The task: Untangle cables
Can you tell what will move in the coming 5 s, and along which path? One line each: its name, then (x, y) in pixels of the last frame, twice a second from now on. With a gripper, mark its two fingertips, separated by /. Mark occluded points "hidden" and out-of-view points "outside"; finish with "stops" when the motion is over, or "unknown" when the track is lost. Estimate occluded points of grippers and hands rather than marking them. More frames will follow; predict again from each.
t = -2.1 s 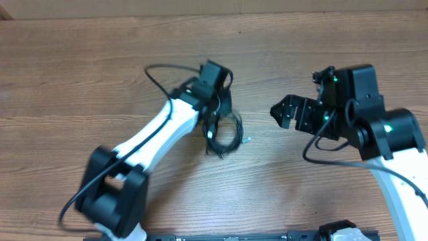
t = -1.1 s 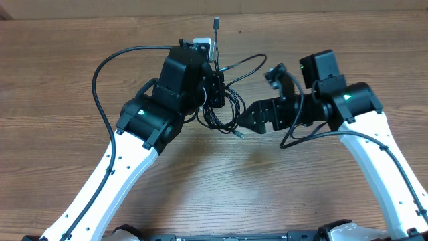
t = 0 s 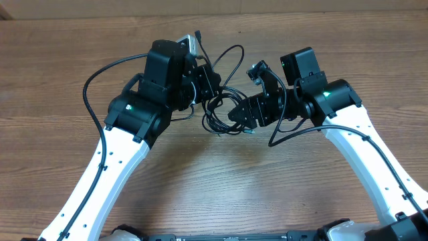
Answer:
black USB cable: (223, 98) (229, 106) (235, 115) (235, 118) (235, 117) (238, 116) (238, 108) (237, 106) (236, 111) (232, 119) (235, 125)
black USB cable: (223, 110) (230, 117) (235, 123) (235, 124) (236, 124) (240, 121) (244, 114) (241, 113) (238, 119) (233, 126) (235, 132)
black USB cable: (224, 115) (231, 121) (236, 127) (236, 128) (238, 128) (241, 125) (246, 117) (242, 118) (237, 123) (232, 130) (234, 136)
robot's left gripper: (221, 80)/(221, 80) (220, 80)/(227, 76) (209, 93)/(233, 87) (211, 94)/(238, 89) (219, 96)/(238, 95) (230, 88)/(230, 88) (221, 87)/(221, 87) (234, 93)/(234, 93) (236, 102)/(237, 102) (234, 108)/(234, 108) (243, 112)/(244, 112)
robot's right gripper: (232, 115)/(247, 109) (239, 110)/(240, 110) (238, 117)/(238, 117) (238, 117)/(238, 117) (238, 117)/(238, 117) (240, 116)/(240, 116) (259, 108)/(259, 108) (245, 105)/(245, 105) (243, 106)/(243, 106) (242, 102)/(242, 103) (242, 101)/(243, 102)

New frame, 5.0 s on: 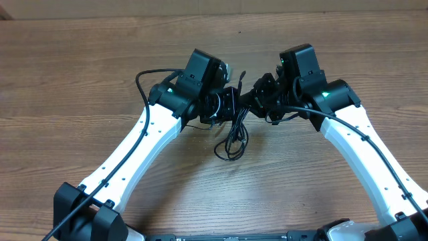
black USB cable: (235, 125) (237, 126) (233, 122) (230, 119) (228, 117) (225, 115) (228, 117) (229, 118) stops
black USB cable: (235, 132) (237, 135) (233, 131) (231, 128) (228, 126) (226, 123) (229, 125) (231, 126) stops
black USB cable: (234, 136) (237, 138) (233, 135) (230, 132) (227, 129) (225, 127) (228, 128) (230, 129) stops
robot's left gripper: (243, 112)/(243, 112) (248, 116)/(248, 116) (236, 106)/(236, 106) (235, 104)/(235, 104) (233, 103)/(233, 103) (233, 103)/(233, 103) (233, 103)/(233, 103) (234, 103)/(234, 103) stops
robot's right gripper: (242, 101)/(242, 102) (239, 90)/(251, 109) (285, 92)/(305, 120) (262, 116)/(280, 121) (248, 128)/(251, 124) (227, 130)/(230, 127) (242, 132)/(248, 129) (245, 125)/(258, 120) (237, 133)/(246, 122) (235, 132)/(243, 121) (237, 135)/(246, 125)

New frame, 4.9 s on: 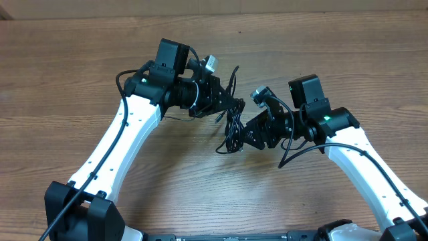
black USB cable: (232, 118) (231, 120) (229, 122) (236, 130) (236, 129) (238, 129) (219, 119) (203, 116) (203, 116) (205, 117) (213, 120)
black USB cable: (233, 127) (232, 129) (231, 131) (236, 131) (236, 131) (238, 130) (219, 119) (202, 118) (202, 117) (205, 118) (212, 120)
black USB cable: (232, 130) (231, 133) (229, 134) (235, 134) (235, 133) (238, 133) (221, 122) (204, 120) (204, 120) (206, 121) (214, 123)
robot's left gripper: (237, 104)/(237, 104) (238, 105)/(238, 105) (237, 105)/(239, 104) (204, 116)/(232, 103) (215, 123)/(238, 119) (226, 124)/(233, 123) (202, 113)/(202, 113) (182, 108)/(183, 108) (182, 108)/(182, 108) (182, 109)/(182, 109) (206, 110)/(206, 110)
robot's right gripper: (238, 135)/(247, 126) (233, 129)/(239, 119) (230, 129)/(230, 129) (238, 127)/(238, 127) (239, 126)/(239, 126) (239, 127)/(239, 127) (240, 111)/(240, 111) (254, 96)/(255, 96) (241, 105)/(260, 113) (208, 120)/(234, 119) (229, 121)/(253, 122)

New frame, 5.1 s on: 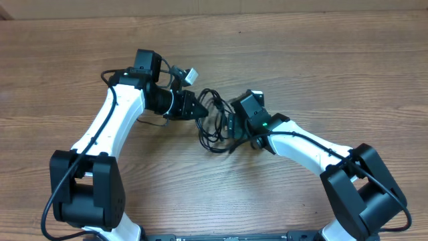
black USB cable: (214, 120) (207, 116) (206, 120) (206, 126) (212, 126) (217, 126) (221, 113) (230, 62) (214, 54) (105, 69) (51, 131)
black USB cable: (214, 120) (196, 111) (192, 116) (191, 125) (193, 126) (195, 126) (196, 121) (199, 100) stops
black USB cable: (215, 124) (219, 123) (217, 126) (214, 131) (216, 131) (217, 131) (215, 129) (208, 118) stops
robot's left gripper: (206, 112)/(206, 112) (153, 93)/(153, 93) (131, 95)/(131, 95) (144, 101)/(149, 97) (165, 110)/(193, 99) (193, 115)/(219, 120) (210, 100)/(210, 100) (246, 28)/(246, 28) (231, 8)/(232, 8) (78, 17)/(79, 17) outside
robot's right gripper: (235, 123)/(259, 125) (264, 127)/(284, 135) (269, 126)/(296, 141) (261, 120)/(286, 135) (277, 112)/(301, 130) (297, 94)/(323, 115) (283, 104)/(307, 125) (267, 97)/(287, 117) (253, 102)/(275, 120) (262, 110)/(286, 128) (262, 110)/(287, 128)

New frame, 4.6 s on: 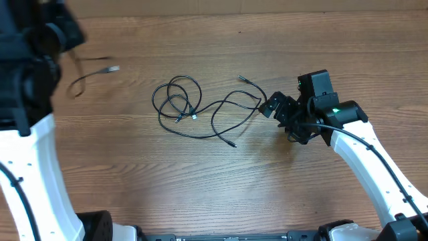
black USB cable: (84, 72) (43, 146) (33, 172) (43, 167) (53, 161) (54, 158) (50, 155) (45, 152) stops
black USB cable: (199, 98) (199, 98) (199, 98) (199, 98) (199, 98) (199, 98) (199, 98) (199, 98) (201, 98) (209, 91) (205, 74)
black USB cable: (209, 117) (209, 117) (209, 117) (209, 117) (209, 117) (209, 117) (209, 117) (209, 117) (209, 117) (207, 113) (198, 109)
robot's left gripper: (53, 25)/(53, 25) outside outside (30, 159)/(32, 151) (48, 176)/(55, 143) (41, 102)/(44, 75) (84, 83)/(103, 59) (161, 96)/(187, 79) (212, 113)/(224, 94) (217, 86)/(217, 86) (212, 62)/(212, 62)

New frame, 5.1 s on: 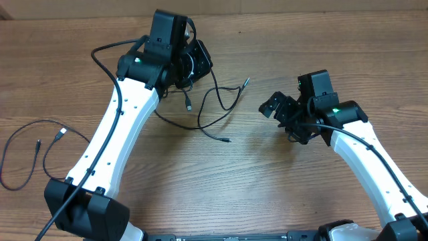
black USB cable: (205, 75) (206, 71) (178, 46) (194, 45) (211, 44) (210, 42) (208, 63) (198, 65) (185, 60) (206, 67) (235, 52)
black USB cable: (198, 109) (197, 108) (185, 100) (199, 101) (213, 102) (224, 112) (230, 119) (229, 119) (219, 125) (214, 127) (217, 128)
robot's left gripper: (211, 65)/(211, 65) (212, 60)/(212, 60) (169, 20)/(169, 20) (170, 20)/(170, 20) (214, 22)/(214, 22) (217, 15)/(217, 15) (203, 33)/(203, 33) (191, 50)/(191, 50) (166, 15)/(166, 15) (182, 15)/(182, 14) outside
robot's right gripper: (262, 110)/(287, 128) (261, 104)/(285, 123) (261, 104)/(285, 123) (260, 99)/(282, 117) (239, 81)/(254, 93) (235, 110)/(238, 114) (257, 123)/(266, 131) (258, 123)/(269, 133) (260, 121)/(271, 131) stops

